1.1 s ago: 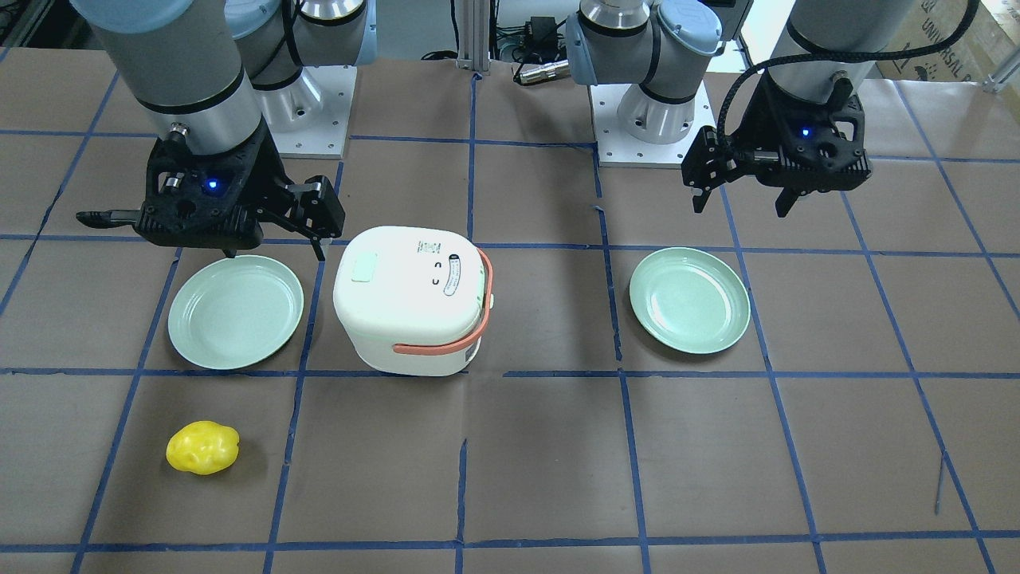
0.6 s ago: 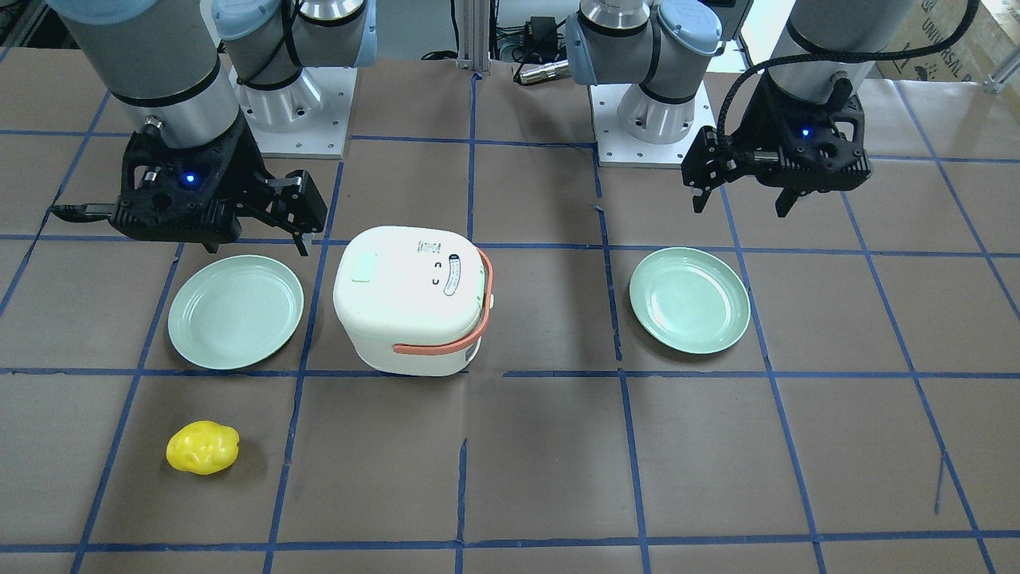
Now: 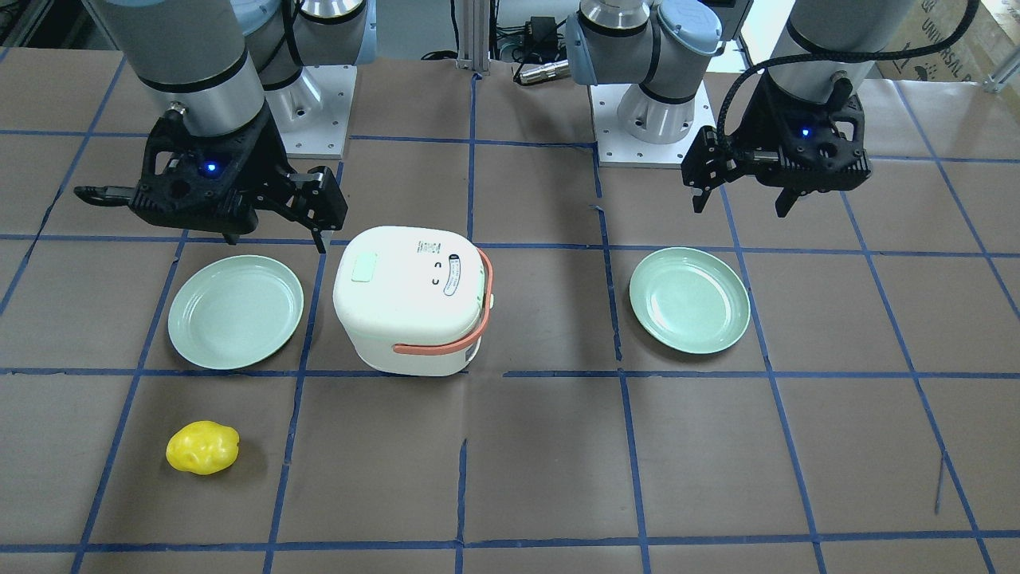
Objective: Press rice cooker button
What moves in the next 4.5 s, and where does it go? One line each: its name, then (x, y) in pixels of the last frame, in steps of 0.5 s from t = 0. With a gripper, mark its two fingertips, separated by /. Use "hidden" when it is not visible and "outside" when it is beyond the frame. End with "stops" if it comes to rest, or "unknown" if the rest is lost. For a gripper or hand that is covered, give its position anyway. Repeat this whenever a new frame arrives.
robot's right gripper: (323, 245)/(239, 239) (372, 241)/(303, 236) (365, 238)/(356, 238) (361, 250)/(361, 250) (359, 268)/(359, 268) (360, 273)/(360, 273) (361, 276)/(361, 276) (351, 255)/(336, 253) (303, 221)/(215, 219) (259, 220)/(169, 220)

